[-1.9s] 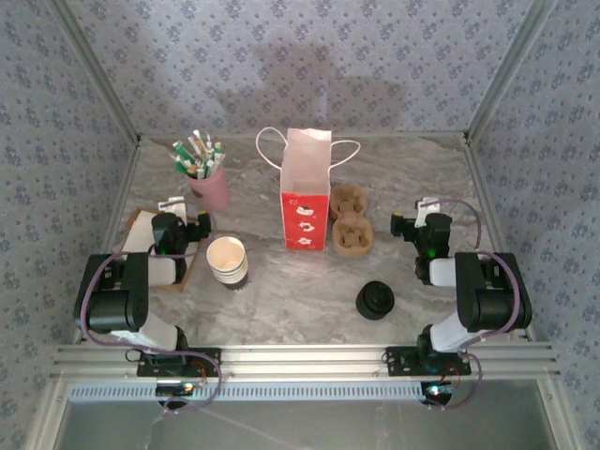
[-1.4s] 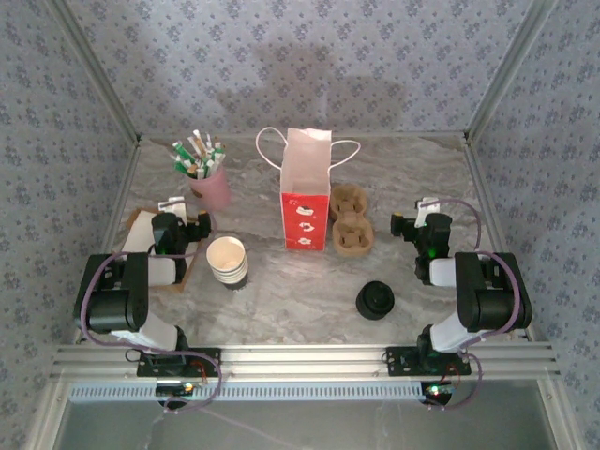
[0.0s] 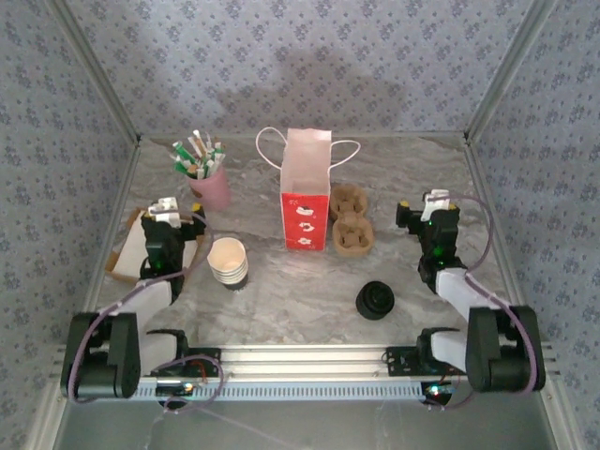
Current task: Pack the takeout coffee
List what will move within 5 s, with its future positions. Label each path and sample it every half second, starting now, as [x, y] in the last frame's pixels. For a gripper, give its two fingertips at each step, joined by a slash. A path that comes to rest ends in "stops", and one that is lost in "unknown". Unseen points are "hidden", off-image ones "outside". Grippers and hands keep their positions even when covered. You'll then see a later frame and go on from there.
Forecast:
robot's left gripper: [159, 210]/[193, 205] [149, 203]/[182, 190] [162, 229]/[190, 212] [161, 269]/[183, 247] [170, 291]/[185, 268] [194, 296]/[204, 279] [202, 296]/[211, 281] [204, 292]/[213, 278] stops
robot's right gripper: [406, 203]/[441, 205] [413, 177]/[450, 184] [392, 202]/[417, 211] [337, 236]/[360, 231] [278, 254]/[299, 240] [251, 245]/[265, 236] [236, 244]/[246, 237] [238, 244]/[245, 239] [239, 245]/[243, 243] stops

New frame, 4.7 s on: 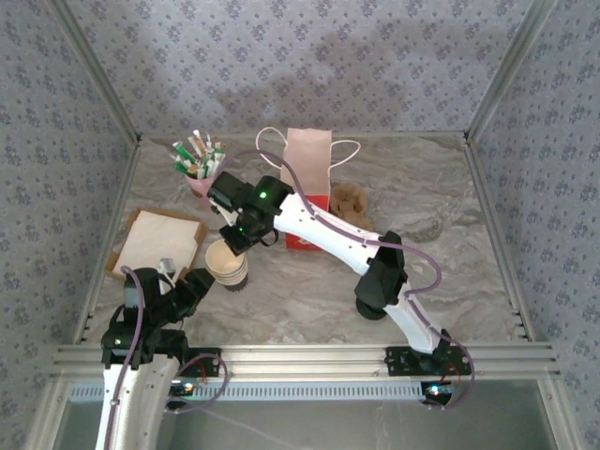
paper coffee cup: [227, 260] [227, 257] [227, 238] [265, 236] [284, 261] [303, 286] stops
robot's left gripper: [205, 290]/[214, 276] [206, 290]/[214, 276] [204, 290]/[213, 275] [191, 282]/[209, 262] [187, 277]/[205, 256] [188, 265]/[205, 245] [199, 260]/[218, 242] [240, 253]/[270, 250] [278, 265]/[312, 274] [289, 268]/[323, 279] [289, 268]/[323, 278]
robot's right gripper: [238, 245]/[239, 245] [239, 242]/[240, 242] [242, 223]/[243, 222] [281, 222]/[282, 221] [323, 269]/[324, 268] [317, 275]/[317, 274] [307, 280]/[327, 270] [334, 266]/[370, 258] [371, 276]/[407, 281] [368, 286]/[396, 294] [366, 286]/[392, 293]

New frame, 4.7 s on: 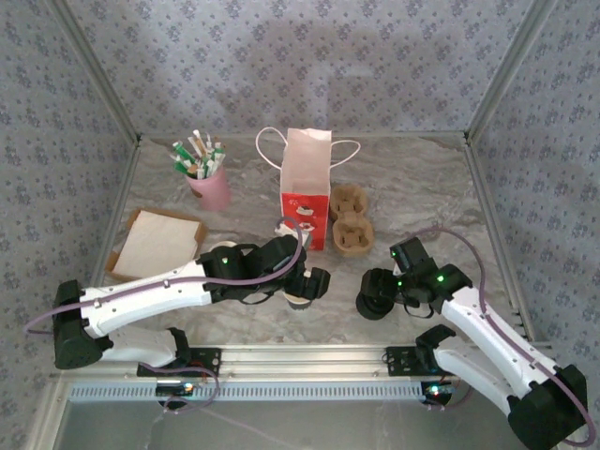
black cup lid: [376, 298] [375, 298] [376, 298] [377, 299] [374, 298] [357, 290] [341, 282] [313, 278] [301, 285] stops
robot's left gripper: [289, 268]/[323, 279] [290, 268]/[324, 278] [289, 268]/[324, 279] [289, 268]/[324, 279] [290, 269]/[324, 279] [275, 264]/[310, 273] [246, 259]/[281, 266] [222, 265]/[253, 274] [226, 272]/[257, 285] stops
robot's right gripper: [366, 286]/[394, 294] [365, 288]/[392, 296] [366, 292]/[392, 298] [368, 293]/[392, 299] [370, 293]/[394, 299] [368, 283]/[391, 288] [338, 278]/[362, 275] [302, 276]/[326, 268] [288, 285]/[311, 273] stops

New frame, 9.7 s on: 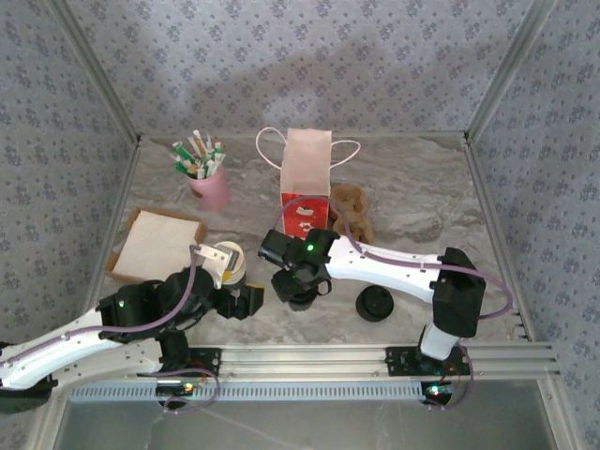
robot's left gripper: [233, 274]/[264, 288] [234, 274]/[265, 288] [236, 274]/[267, 288] [248, 269]/[275, 278] [280, 272]/[298, 276] [284, 274]/[300, 278] [281, 278]/[297, 280] stops
robot's right gripper: [288, 293]/[311, 280] [287, 293]/[314, 277] [291, 294]/[321, 276] [320, 297]/[346, 285] [320, 294]/[342, 288] [318, 296]/[338, 289] [315, 289]/[336, 284] [313, 289]/[333, 285] [313, 289]/[334, 286] [316, 297]/[337, 292] [316, 294]/[334, 290]

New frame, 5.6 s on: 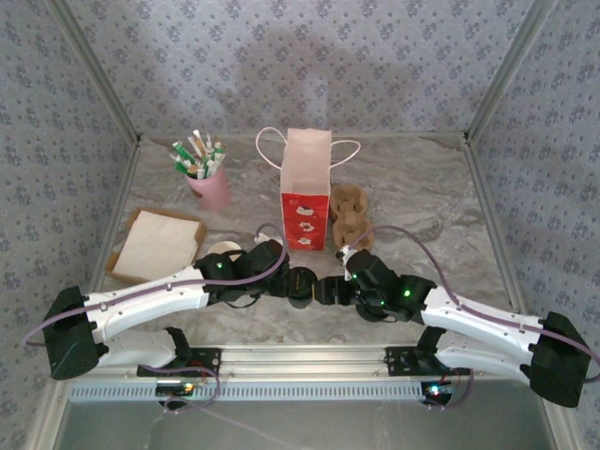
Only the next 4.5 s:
robot's left gripper: [278, 279]/[292, 280] [279, 279]/[292, 280] [280, 278]/[293, 280] [275, 277]/[293, 279] [262, 269]/[284, 270] [268, 275]/[284, 276] [269, 275]/[285, 275] [250, 262]/[282, 263] [221, 261]/[253, 264] [222, 268]/[254, 272]
robot's right gripper: [315, 290]/[333, 288] [315, 290]/[332, 289] [315, 290]/[332, 289] [314, 279]/[334, 277] [313, 285]/[334, 282] [311, 285]/[332, 282] [311, 285]/[333, 283] [315, 272]/[347, 265] [329, 250]/[364, 245] [301, 273]/[333, 259]

